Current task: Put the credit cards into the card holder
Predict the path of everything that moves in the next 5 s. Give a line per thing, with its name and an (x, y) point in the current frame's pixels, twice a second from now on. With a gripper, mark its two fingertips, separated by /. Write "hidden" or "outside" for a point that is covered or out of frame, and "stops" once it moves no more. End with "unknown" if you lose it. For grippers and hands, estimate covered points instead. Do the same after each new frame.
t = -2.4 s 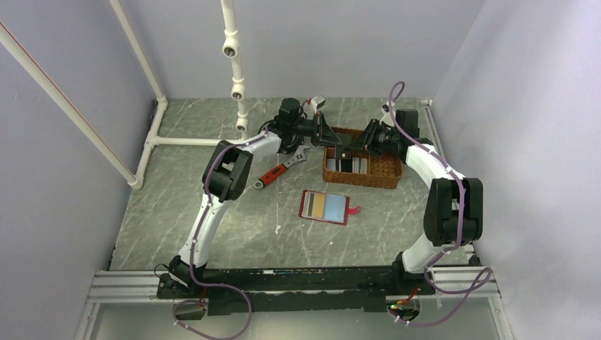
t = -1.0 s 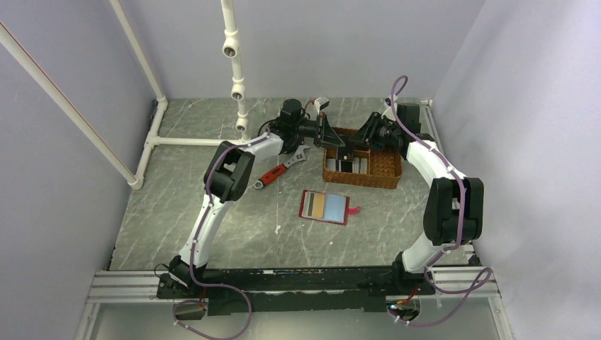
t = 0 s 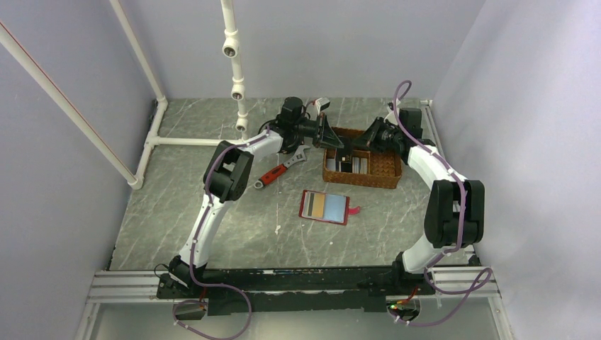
black credit card: (345, 150) (344, 152) (341, 155) (343, 153) (348, 148) (352, 149) (352, 143) (351, 139) (351, 138) (351, 139) (350, 143)
robot's right gripper: (352, 142)/(353, 142) (351, 142)/(352, 143) (344, 139)/(348, 142) (345, 144)/(354, 150) (344, 152)/(345, 153) (352, 154)/(352, 154) (352, 146)/(352, 146) (351, 143)/(351, 143) (350, 143)/(350, 143) (349, 144)/(349, 144) (349, 150)/(349, 150)

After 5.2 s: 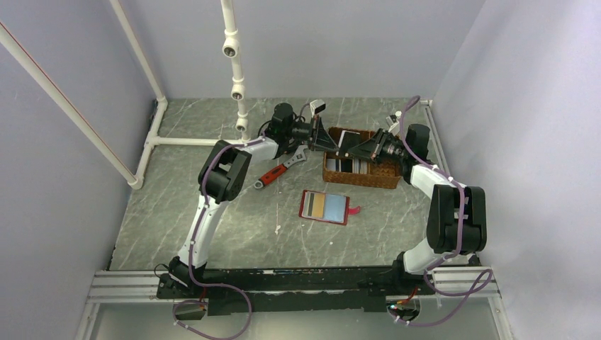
black credit card: (349, 145) (346, 147) (346, 147) (348, 147) (356, 154) (359, 153) (358, 152) (345, 164) (335, 191) (329, 193) (324, 184)
white credit card: (347, 144) (344, 145) (343, 146) (344, 146) (341, 151) (342, 155) (339, 163) stops
robot's left gripper: (338, 149)/(338, 149) (331, 145)/(331, 145) (336, 151)/(336, 151) (336, 151)/(336, 151) (334, 155)/(334, 155) (336, 161)/(336, 161) (335, 163)/(339, 161) (315, 157)/(325, 151) (309, 200)/(319, 195) (312, 200)/(320, 193) (321, 183)/(321, 180)
robot's right gripper: (349, 151)/(349, 151) (351, 149)/(354, 154) (351, 149)/(353, 152) (353, 150)/(353, 150) (362, 154)/(362, 154) (366, 153)/(366, 153) (366, 152)/(366, 152) (354, 159)/(354, 159) (340, 195)/(340, 195) (335, 192)/(335, 192) (331, 183)/(331, 183)

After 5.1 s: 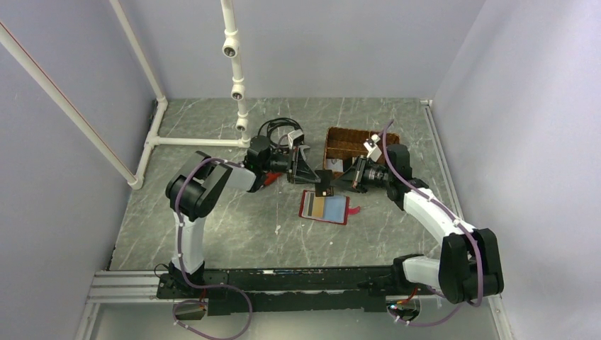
black credit card: (324, 183) (313, 197) (310, 207) (313, 209) (316, 206) (316, 207) (317, 202) (319, 195) (319, 191) (316, 191) (316, 199)
robot's left gripper: (320, 182)/(321, 181) (310, 190)/(310, 190) (310, 207)/(310, 207) (312, 206)/(312, 206) (316, 203)/(316, 203) (316, 203)/(316, 203) (316, 199)/(316, 199) (315, 192)/(315, 192) (316, 181)/(316, 180) (314, 182)/(314, 182) (313, 195)/(313, 195)
robot's right gripper: (331, 183)/(331, 183) (332, 202)/(332, 202) (342, 205)/(342, 205) (340, 206)/(340, 206) (340, 205)/(340, 205) (343, 204)/(346, 204) (321, 196)/(336, 196) (320, 188)/(320, 188) (325, 180)/(325, 180) (333, 186)/(340, 188) (343, 202)/(343, 202)

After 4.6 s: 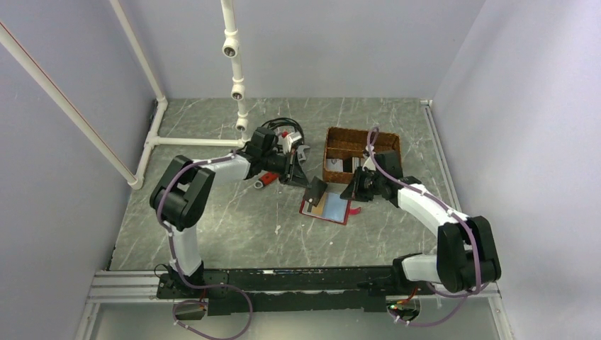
black credit card: (316, 192) (316, 202) (316, 203) (318, 202) (320, 201) (326, 203) (331, 208) stops
robot's left gripper: (312, 186)/(312, 186) (313, 197)/(313, 197) (314, 197)/(314, 197) (316, 197)/(316, 197) (317, 196)/(317, 196) (320, 198)/(320, 198) (328, 204)/(328, 204) (328, 205)/(332, 203) (328, 210)/(332, 208) (321, 210)/(328, 208) (326, 210)/(326, 210)
robot's right gripper: (341, 196)/(341, 196) (345, 203)/(345, 203) (346, 204)/(346, 204) (345, 203)/(345, 203) (343, 203)/(343, 203) (339, 204)/(342, 205) (338, 203)/(345, 206) (337, 202)/(345, 205) (335, 203)/(343, 206) (340, 204)/(351, 209) (337, 211)/(341, 214)

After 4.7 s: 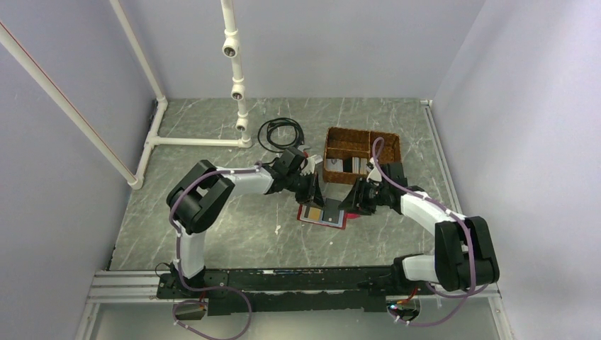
black credit card: (332, 211) (332, 211) (332, 211) (332, 211) (332, 210) (320, 208) (313, 208) stops
robot's left gripper: (326, 208)/(326, 208) (324, 213)/(324, 213) (323, 213)/(323, 213) (323, 214)/(323, 214) (324, 214)/(324, 214) (299, 204)/(306, 202) (302, 162)/(318, 159) (315, 154)/(332, 151) (327, 150)/(342, 149) (341, 161)/(352, 161) (342, 163)/(352, 163)
robot's right gripper: (339, 207)/(346, 210) (336, 212)/(341, 214) (336, 214)/(342, 217) (336, 210)/(344, 213) (332, 212)/(338, 214) (311, 201)/(319, 205) (340, 149)/(351, 152) (343, 164)/(360, 165) (357, 155)/(366, 157) (361, 161)/(370, 163) (364, 165)/(371, 167)

